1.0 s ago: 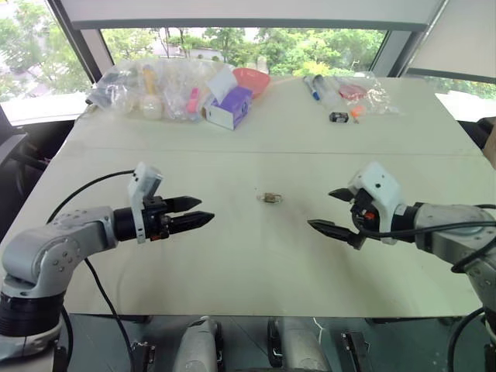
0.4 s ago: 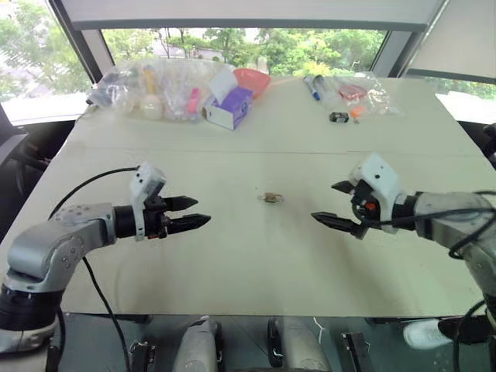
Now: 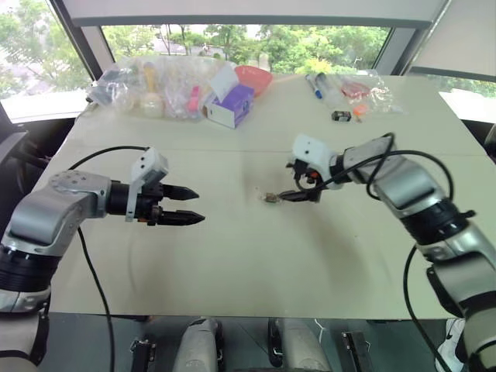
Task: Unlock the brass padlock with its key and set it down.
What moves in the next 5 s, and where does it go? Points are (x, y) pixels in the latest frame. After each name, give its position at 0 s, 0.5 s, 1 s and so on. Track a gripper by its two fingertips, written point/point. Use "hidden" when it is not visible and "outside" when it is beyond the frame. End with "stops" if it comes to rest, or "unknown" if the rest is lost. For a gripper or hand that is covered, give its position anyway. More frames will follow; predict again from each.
brass padlock: (272, 198) (272, 197) (272, 195) (262, 169) (259, 156) (257, 155) (257, 157) (258, 159) (257, 160) (255, 161) (253, 159)
small silver key: (262, 198) (263, 197) (262, 195) (251, 167) (247, 153) (245, 152) (245, 154) (247, 157) (248, 158) (245, 159) (242, 159)
left gripper: (199, 196)/(205, 218) (200, 201)/(208, 221) (202, 202)/(212, 221) (227, 163)/(234, 170) (238, 153)/(243, 158) (240, 152)/(245, 159) (245, 152)/(248, 157) (249, 155)/(251, 158) (251, 155)/(253, 159) (248, 155)/(253, 162) (247, 156)/(252, 163)
right gripper: (286, 166)/(277, 196) (277, 180)/(272, 200) (269, 187)/(266, 197) (257, 162)/(255, 172) (253, 147)/(251, 159) (251, 146)/(250, 158) (251, 148)/(249, 160) (253, 150)/(251, 161) (252, 152)/(249, 164) (249, 154)/(246, 167) (256, 150)/(249, 169)

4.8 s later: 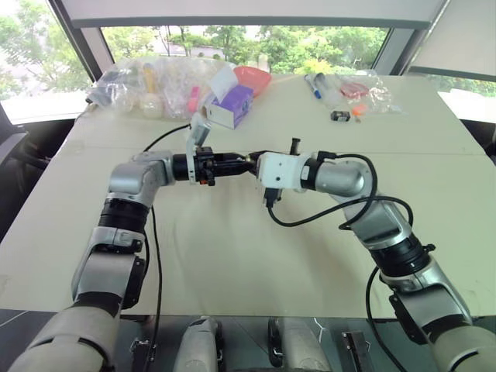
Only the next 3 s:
brass padlock: (254, 161) (252, 157) (250, 153) (253, 159) (258, 173) (274, 193) (272, 204)
small silver key: (244, 160) (241, 157) (237, 153) (241, 156) (247, 169) (263, 190) (262, 202)
left gripper: (247, 157)/(253, 165) (247, 155)/(251, 161) (246, 153)/(250, 157) (247, 154)/(252, 160) (252, 167)/(257, 172) (271, 189)/(274, 191) (267, 188)/(276, 193)
right gripper: (249, 154)/(247, 168) (263, 145)/(252, 169) (278, 136)/(257, 170) (286, 129)/(260, 162) (298, 155)/(273, 183) (312, 195)/(288, 221) (307, 195)/(281, 222)

